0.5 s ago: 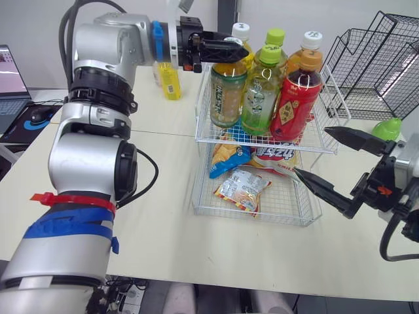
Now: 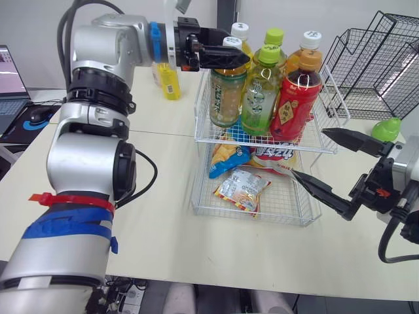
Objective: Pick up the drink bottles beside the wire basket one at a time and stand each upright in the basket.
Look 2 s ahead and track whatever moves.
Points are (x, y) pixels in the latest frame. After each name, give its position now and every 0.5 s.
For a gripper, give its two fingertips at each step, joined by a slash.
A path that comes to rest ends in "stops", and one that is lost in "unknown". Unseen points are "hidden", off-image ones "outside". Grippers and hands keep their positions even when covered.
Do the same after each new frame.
left gripper: (251, 59)/(237, 36) (238, 41)/(225, 16) (169, 42)/(138, 19) (126, 124)/(60, 104) (136, 149)/(84, 138)
right gripper: (291, 170)/(321, 131) (302, 153)/(336, 114) (344, 122)/(386, 85) (381, 123)/(413, 107) (357, 160)/(390, 148)

